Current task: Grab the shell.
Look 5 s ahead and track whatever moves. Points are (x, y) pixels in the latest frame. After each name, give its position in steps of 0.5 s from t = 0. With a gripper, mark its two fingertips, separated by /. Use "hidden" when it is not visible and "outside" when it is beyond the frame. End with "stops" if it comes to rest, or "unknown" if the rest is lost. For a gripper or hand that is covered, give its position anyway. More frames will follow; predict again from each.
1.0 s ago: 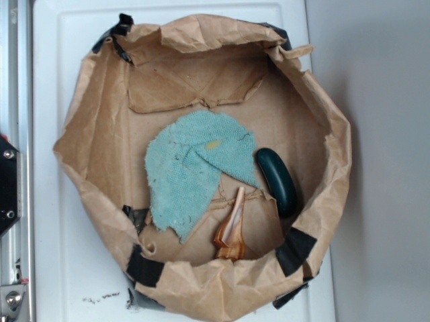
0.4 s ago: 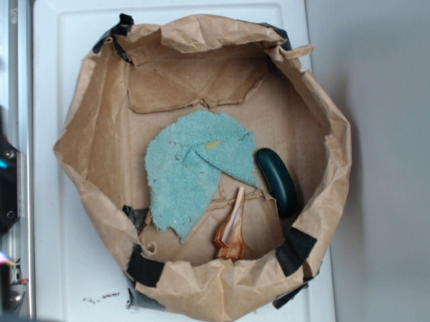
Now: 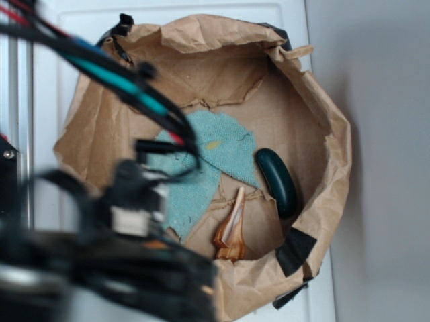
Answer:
brown paper bag: (204, 166) (204, 166) (204, 166) (204, 166) (204, 166) (209, 167) (209, 166) (204, 166) (207, 165) (213, 164) (217, 164)
robot's right gripper: (155, 207)/(145, 308) (217, 206)/(187, 292) (233, 203)/(193, 281) (256, 168)/(191, 228) (245, 189)/(183, 234) (259, 214)/(203, 250) (271, 214)/(216, 248) (275, 192)/(212, 224) (251, 191)/(192, 216) (242, 232)/(185, 256) (255, 240)/(206, 271)

